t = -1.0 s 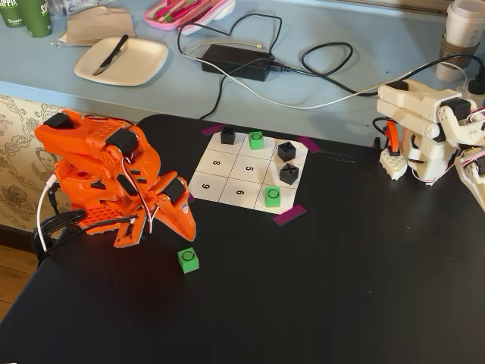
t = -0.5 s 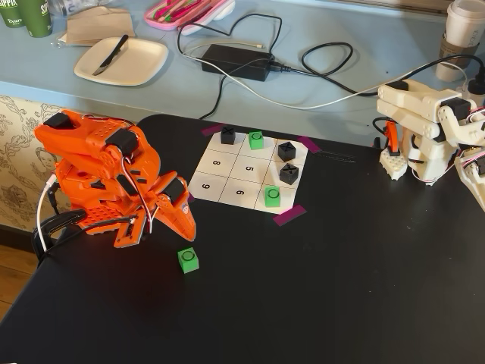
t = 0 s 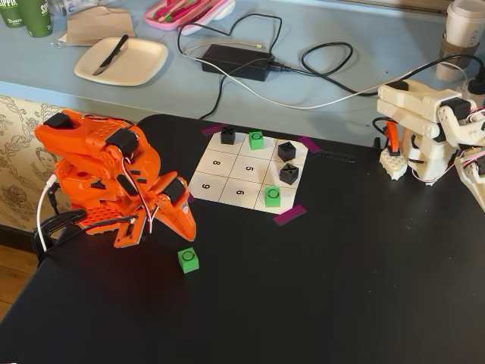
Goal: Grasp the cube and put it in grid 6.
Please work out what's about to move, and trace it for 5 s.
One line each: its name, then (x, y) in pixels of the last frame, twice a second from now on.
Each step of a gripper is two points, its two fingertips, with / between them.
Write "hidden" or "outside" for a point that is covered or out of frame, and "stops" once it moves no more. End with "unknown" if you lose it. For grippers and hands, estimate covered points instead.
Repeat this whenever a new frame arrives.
orange gripper: (190, 240)/(193, 239) (190, 240)/(193, 239) (188, 228)/(196, 226) (186, 216)/(200, 213) (184, 224)/(202, 217) (181, 240)/(205, 233) (178, 245)/(203, 238) (174, 241)/(199, 235) (169, 246)/(193, 237) (172, 258)/(196, 248) (177, 267)/(201, 255)

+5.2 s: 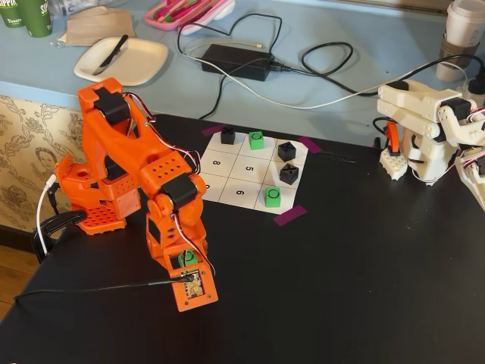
green cube with circle mark: (188, 260) (189, 261) (192, 260) (195, 253) (209, 209) (224, 181) (234, 181) (234, 189) stops
orange gripper: (178, 269)/(202, 256) (180, 268)/(198, 262) (184, 268)/(202, 261) (187, 261)/(204, 254) (198, 216)/(217, 207) (213, 188)/(231, 177) (223, 188)/(241, 177) (223, 189)/(243, 177) (214, 204)/(229, 195) (202, 223)/(211, 218) (192, 238)/(196, 236)

